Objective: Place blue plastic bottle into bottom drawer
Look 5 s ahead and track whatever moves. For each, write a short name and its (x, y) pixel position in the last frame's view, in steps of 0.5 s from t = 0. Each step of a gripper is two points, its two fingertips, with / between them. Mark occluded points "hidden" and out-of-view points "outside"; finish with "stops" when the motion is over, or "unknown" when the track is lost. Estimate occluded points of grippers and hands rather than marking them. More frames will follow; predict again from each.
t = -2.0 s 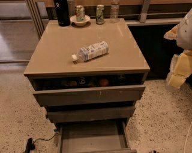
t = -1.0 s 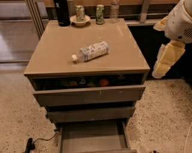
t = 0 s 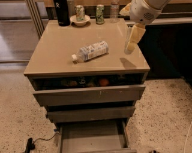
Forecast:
robot gripper with yellow fingers: (128, 53)/(120, 13) (119, 52)/(109, 13) (116, 52)/(105, 13) (112, 52)/(99, 13) (105, 52)/(89, 14) (104, 52)/(83, 17) (104, 52)/(80, 22) (103, 54)/(80, 27) (102, 55)/(81, 29) (102, 57)/(82, 31) (102, 58)/(83, 33)

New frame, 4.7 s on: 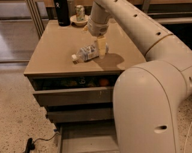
blue-labelled plastic bottle: (91, 52) (91, 52) (91, 52) (91, 52) (91, 52) (91, 51) (91, 52) (92, 52) (97, 51) (105, 50) (112, 49)
robot gripper with yellow fingers: (102, 57)/(83, 32) (102, 58)/(83, 33) (102, 59)/(83, 34) (102, 59)/(83, 35) (103, 59)/(84, 36) (98, 57)/(87, 43) (97, 56)/(89, 46) (97, 56)/(89, 47) (103, 56)/(95, 46) (110, 56)/(103, 45) (117, 56)/(111, 44)

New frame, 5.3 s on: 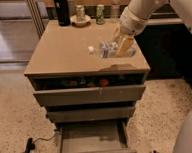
blue-labelled plastic bottle: (113, 50) (118, 55) (124, 63) (124, 75) (117, 89) (111, 99) (111, 102) (110, 111) (108, 117) (107, 121) (107, 122)
robot gripper with yellow fingers: (118, 56)/(111, 45) (123, 61)/(115, 48) (130, 69)/(122, 56) (130, 83)/(121, 68) (122, 98)/(114, 81) (116, 107)/(109, 90) (117, 110)/(109, 93) (114, 120)/(108, 103) (111, 126)/(107, 110) (110, 129)/(106, 114) (109, 130)/(106, 115)

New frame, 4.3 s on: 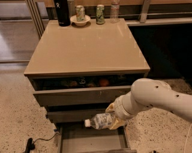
blue-labelled plastic bottle: (107, 121) (107, 122) (107, 123) (106, 124) (100, 130) (99, 133) (98, 140) (98, 145) (97, 147) (97, 146) (96, 145)
robot gripper with yellow fingers: (110, 129)/(106, 114) (109, 130)/(106, 115) (109, 131)/(106, 116) (108, 131)/(105, 117) (102, 137)/(99, 123) (102, 140)/(98, 127) (100, 147)/(97, 133) (101, 151)/(97, 138) (100, 152)/(97, 140) (99, 152)/(96, 140) (97, 152)/(95, 139)

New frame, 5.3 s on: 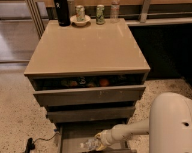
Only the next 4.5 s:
blue-labelled plastic bottle: (96, 144) (96, 142) (97, 141) (98, 140) (98, 140) (98, 140) stops
robot gripper with yellow fingers: (97, 150)/(95, 138) (97, 148)/(95, 136) (98, 147)/(96, 136) (99, 146)/(97, 135) stops

